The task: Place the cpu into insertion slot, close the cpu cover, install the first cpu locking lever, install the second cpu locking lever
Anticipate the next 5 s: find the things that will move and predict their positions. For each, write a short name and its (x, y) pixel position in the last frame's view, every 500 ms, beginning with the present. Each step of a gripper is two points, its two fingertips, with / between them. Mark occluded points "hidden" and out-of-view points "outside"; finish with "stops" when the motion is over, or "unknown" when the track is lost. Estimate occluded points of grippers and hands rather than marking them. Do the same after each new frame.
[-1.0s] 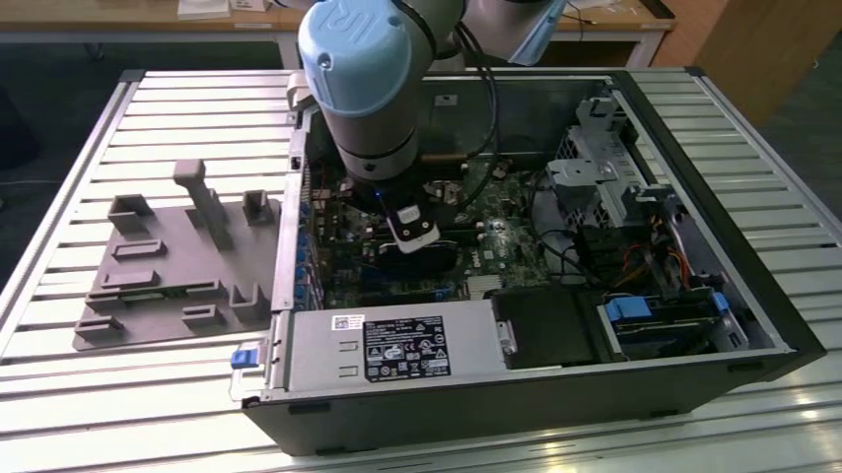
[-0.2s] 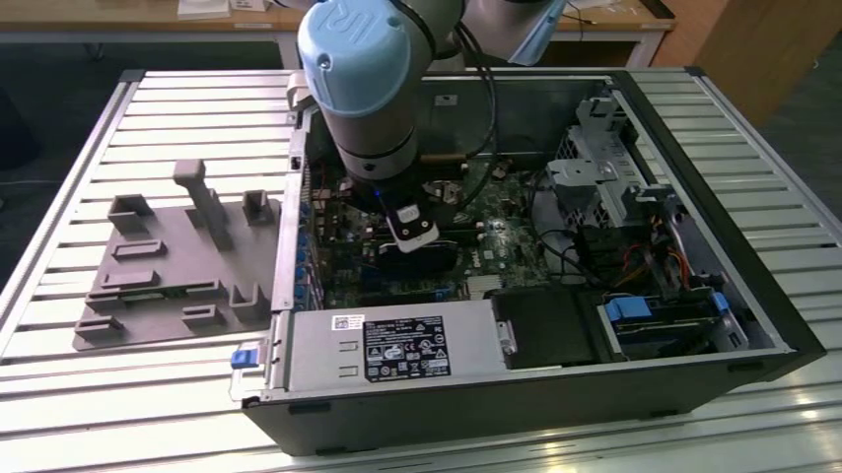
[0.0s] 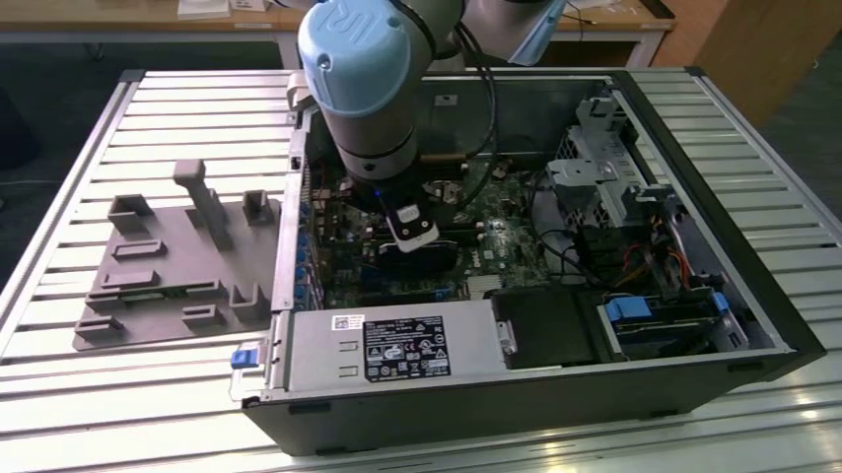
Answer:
gripper: (400, 226)/(399, 226) (400, 225)/(399, 225) (400, 219)/(400, 219) (400, 212)/(400, 212) (402, 214)/(402, 214) (417, 216)/(416, 216) (426, 214)/(425, 214) (429, 210)/(429, 210) (432, 210)/(431, 210) (433, 207)/(433, 207) (433, 202)/(433, 202)

